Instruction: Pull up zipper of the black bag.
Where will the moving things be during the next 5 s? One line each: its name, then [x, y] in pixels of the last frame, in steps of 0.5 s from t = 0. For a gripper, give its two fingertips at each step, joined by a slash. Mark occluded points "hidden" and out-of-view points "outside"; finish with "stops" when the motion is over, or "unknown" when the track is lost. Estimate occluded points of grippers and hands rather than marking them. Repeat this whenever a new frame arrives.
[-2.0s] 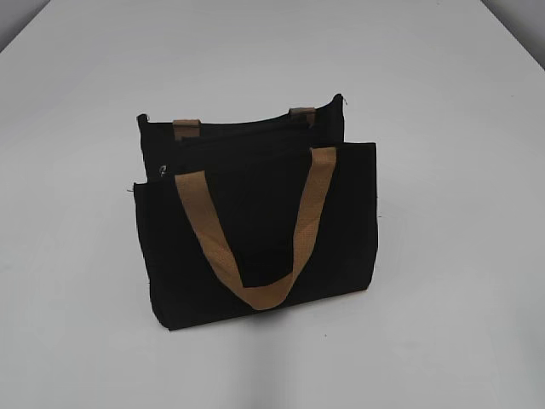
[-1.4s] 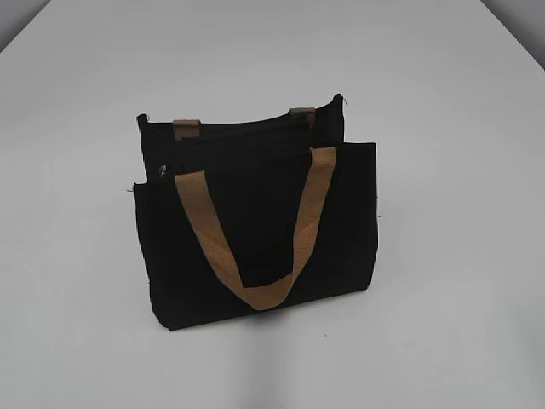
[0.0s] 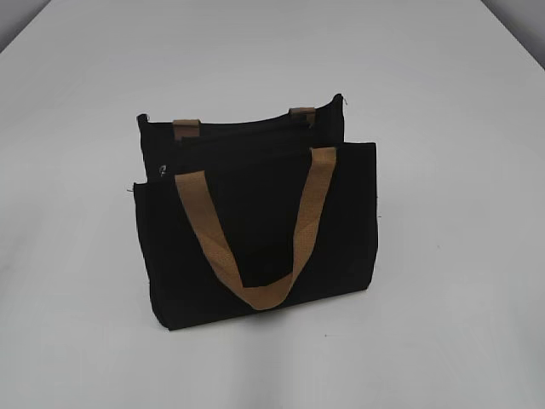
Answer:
robot's left gripper: outside outside [46, 237]/[64, 241] [104, 232]/[132, 251] [143, 206]/[167, 228] [161, 211]/[167, 217] [133, 204]/[133, 204] [105, 166]/[105, 166] [89, 135]/[89, 135] [81, 126]/[81, 127] [86, 104]/[87, 104]
robot's right gripper: outside outside outside outside outside outside outside outside [337, 187]/[347, 149] [174, 150]/[185, 129] [151, 146]/[165, 127]

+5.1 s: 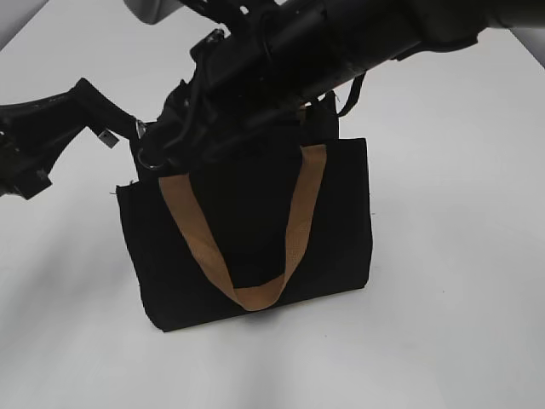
black tote bag with brown handles: [247, 211] [244, 212] [244, 212] [244, 212] [244, 212] [241, 212] [238, 211] [242, 212] [248, 212] [257, 211] [262, 211]
robot's left gripper: [86, 101]/[87, 101] [97, 89]/[98, 89] [98, 89]/[98, 89] [98, 89]/[98, 89] [98, 89]/[98, 89] [98, 89]/[98, 89] [99, 90]/[99, 90] [96, 87]/[97, 87] [99, 90]/[99, 90] [106, 99]/[106, 99] [105, 132]/[106, 132]
robot's right gripper: [147, 146]/[162, 128] [142, 146]/[158, 129] [147, 161]/[158, 148] [157, 155]/[157, 155] [168, 148]/[172, 141] [165, 156]/[175, 137] [150, 162]/[155, 150] [163, 147]/[163, 147] [208, 125]/[208, 125] [278, 134]/[278, 134] [344, 126]/[344, 126]

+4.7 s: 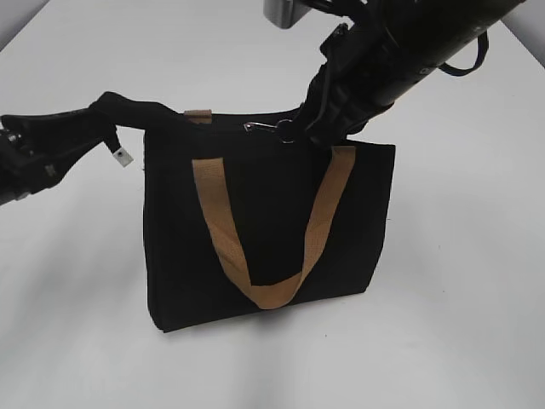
robot's left gripper: [108, 120]/[108, 120] [106, 135]/[106, 135] [108, 138]/[108, 138] [115, 173]/[127, 172] [47, 195]/[65, 195] outside [12, 175]/[31, 170] [27, 276]/[50, 273] outside outside outside
robot's right gripper: [301, 132]/[301, 132] [379, 127]/[379, 127] [391, 135]/[392, 135] [446, 120]/[484, 107] [520, 141]/outside outside outside outside outside outside outside

